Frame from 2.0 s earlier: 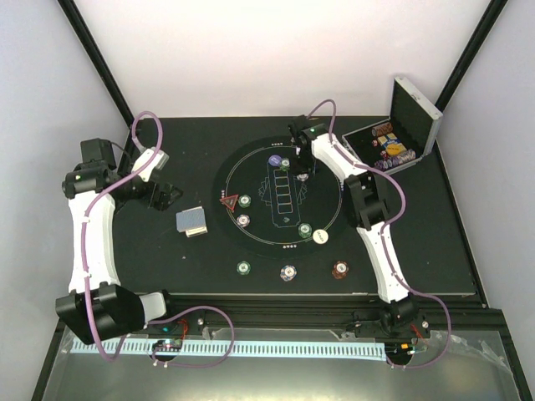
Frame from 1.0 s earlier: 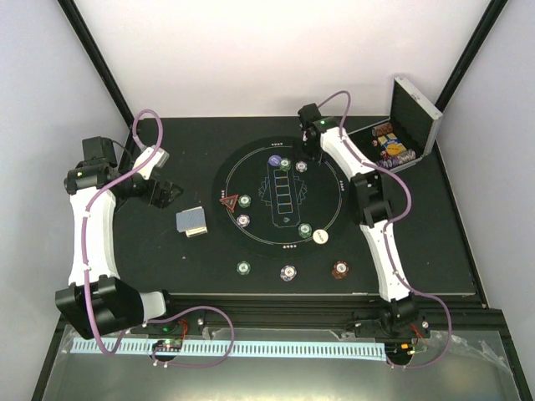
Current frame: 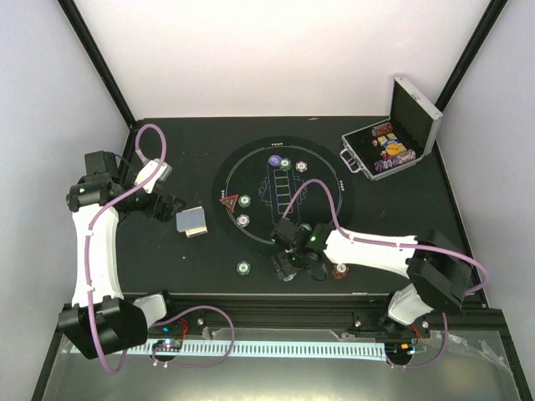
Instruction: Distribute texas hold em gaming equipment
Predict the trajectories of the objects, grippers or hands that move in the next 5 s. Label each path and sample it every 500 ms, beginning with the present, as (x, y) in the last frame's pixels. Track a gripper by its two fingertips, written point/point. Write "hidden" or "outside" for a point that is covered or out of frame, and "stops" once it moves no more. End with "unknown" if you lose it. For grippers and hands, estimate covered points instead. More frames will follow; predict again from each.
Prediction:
blue and white poker chips: (288, 272) (288, 272) hidden hidden hidden hidden hidden (323, 221) stops
right gripper: (279, 273)/(297, 268) (280, 274)/(296, 270) (282, 275)/(295, 270) (281, 271)/(294, 266) (295, 245)/(309, 241) (312, 221)/(327, 219) (314, 221)/(329, 219) (316, 222)/(331, 220) (315, 224)/(333, 222) (321, 239)/(339, 237) (328, 256)/(346, 255)

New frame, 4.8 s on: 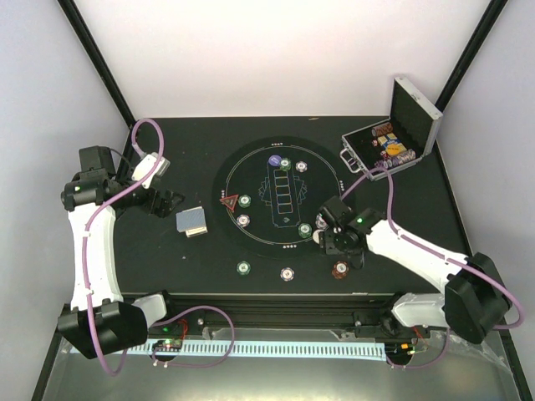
red poker chips: (340, 269) (340, 269) (340, 269) (340, 269) (331, 245) (280, 202) (267, 206) (259, 211) stops
right gripper: (326, 251)/(344, 250) (331, 265)/(349, 265) (331, 266)/(348, 266) (333, 267)/(347, 267) (323, 245)/(338, 243) (273, 203)/(288, 200) (260, 206)/(274, 204) (252, 209)/(267, 207) (263, 217)/(281, 214) (300, 242)/(319, 240) (328, 269)/(347, 267)

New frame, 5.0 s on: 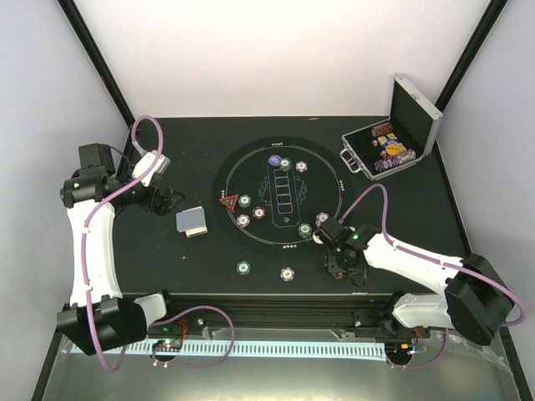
red poker chips: (339, 270) (339, 270) (339, 270) (339, 270) (339, 270) (334, 248) (319, 196) (316, 177) (317, 171) (318, 165) (318, 165)
right gripper: (330, 271)/(349, 269) (330, 269)/(348, 268) (332, 270)/(347, 269) (332, 270)/(347, 269) (332, 270)/(347, 269) (326, 248)/(341, 247) (312, 195)/(327, 194) (309, 175)/(325, 174) (311, 168)/(327, 167) (313, 167)/(330, 166) (320, 203)/(338, 202)

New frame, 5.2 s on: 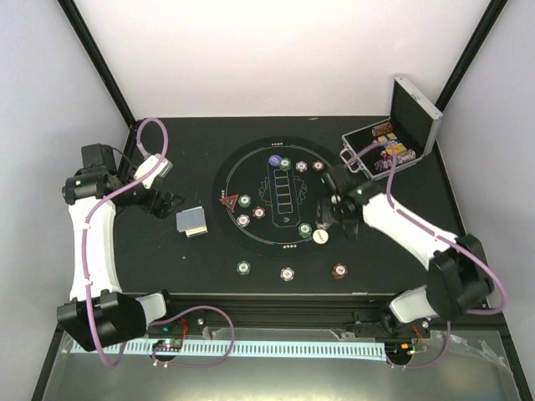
red poker chips: (339, 271) (339, 271) (339, 271) (339, 271) (339, 271) (339, 271) (340, 268) (340, 250) (340, 211) stops
left gripper: (184, 200)/(178, 207) (186, 205)/(180, 212) (186, 205)/(180, 212) (186, 205)/(180, 212) (186, 205)/(180, 212) (185, 205)/(179, 212) (185, 205)/(179, 212) (184, 207)/(178, 214) (184, 212)/(178, 220) (184, 224)/(180, 231) (189, 224)/(184, 234)
right gripper: (323, 220)/(341, 220) (331, 268)/(349, 268) (330, 270)/(349, 269) (332, 271)/(347, 271) (332, 271)/(347, 271) (332, 272)/(347, 271) (332, 270)/(347, 269) (332, 250)/(347, 250) (333, 210)/(348, 211) stops

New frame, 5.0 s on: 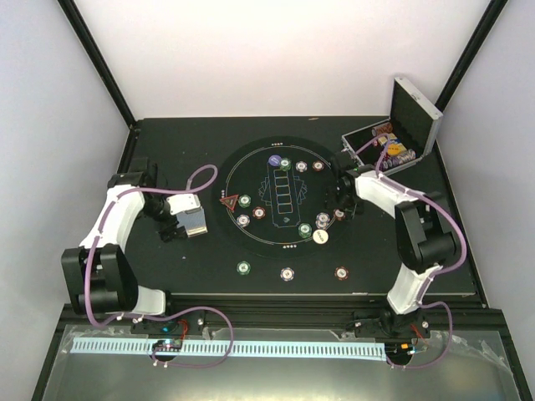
left gripper: (189, 224)/(185, 235) (192, 221)/(186, 233) (191, 218)/(187, 230) (191, 214)/(189, 226) (193, 213)/(190, 226) (194, 214)/(192, 225) (195, 214)/(193, 224) (196, 215)/(194, 223) stops
right gripper: (330, 208)/(349, 209) (319, 206)/(334, 206) (301, 218)/(314, 216) (294, 224)/(304, 220) (293, 224)/(303, 221) (293, 224)/(303, 221) (293, 224)/(303, 221) (292, 225)/(302, 221) (291, 225)/(301, 220) (290, 226)/(299, 219) (287, 225)/(295, 218)

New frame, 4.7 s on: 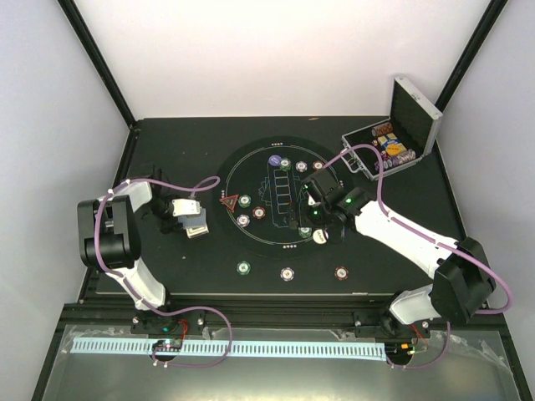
blue-backed deck of cards: (192, 219) (191, 217) (194, 212) (202, 209) (220, 215) (223, 219) (222, 223) (220, 228) (219, 231) stops
left gripper: (196, 216)/(196, 220) (196, 214)/(195, 218) (197, 208)/(197, 213) (204, 206)/(204, 211) (221, 212)/(221, 217) (225, 216)/(225, 221) (224, 220)/(224, 225) (223, 225)/(223, 230) (223, 228)/(223, 233) stops
right gripper: (289, 226)/(298, 219) (285, 225)/(292, 216) (270, 220)/(272, 212) (252, 217)/(248, 210) (232, 222)/(229, 216) (229, 225)/(226, 220) (228, 229)/(226, 222) (228, 232)/(226, 225) (227, 234)/(226, 227) (227, 235)/(226, 230) (227, 236)/(226, 232)

